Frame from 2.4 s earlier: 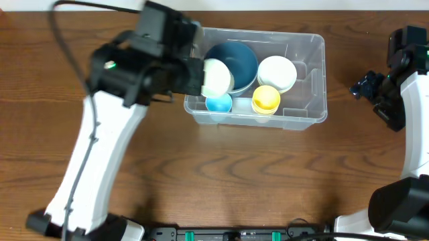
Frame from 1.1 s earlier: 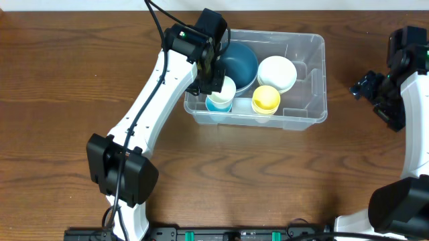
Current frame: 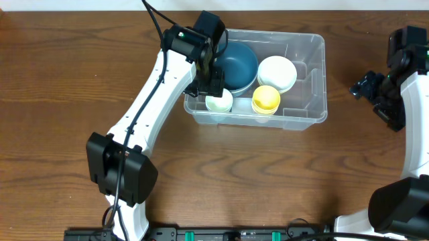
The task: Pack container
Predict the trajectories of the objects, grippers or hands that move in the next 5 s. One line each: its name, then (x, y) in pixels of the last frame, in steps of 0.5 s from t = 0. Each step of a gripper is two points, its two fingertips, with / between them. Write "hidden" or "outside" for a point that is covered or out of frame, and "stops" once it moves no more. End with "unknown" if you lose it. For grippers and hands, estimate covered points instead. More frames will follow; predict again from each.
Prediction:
robot's left gripper: (193, 89)/(217, 92) (156, 88)/(198, 92) (99, 161)/(145, 154) (93, 202)/(128, 192) (97, 196)/(135, 189) (128, 148)/(165, 156) (125, 130)/(163, 138) (131, 133)/(165, 140) stops

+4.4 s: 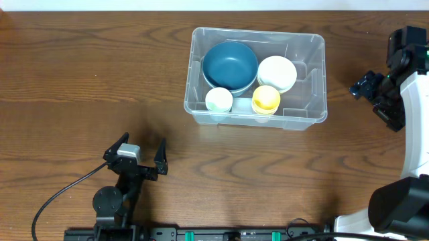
robot's right gripper: (358, 98)/(387, 124) (358, 98)/(387, 124) (364, 95)/(393, 123) (390, 101)/(420, 136) (361, 121)/(383, 145) (360, 136)/(381, 160) (385, 130)/(413, 152) (379, 122)/(420, 135) (347, 122)/(386, 126) (338, 123)/(375, 128) (325, 133)/(363, 135)

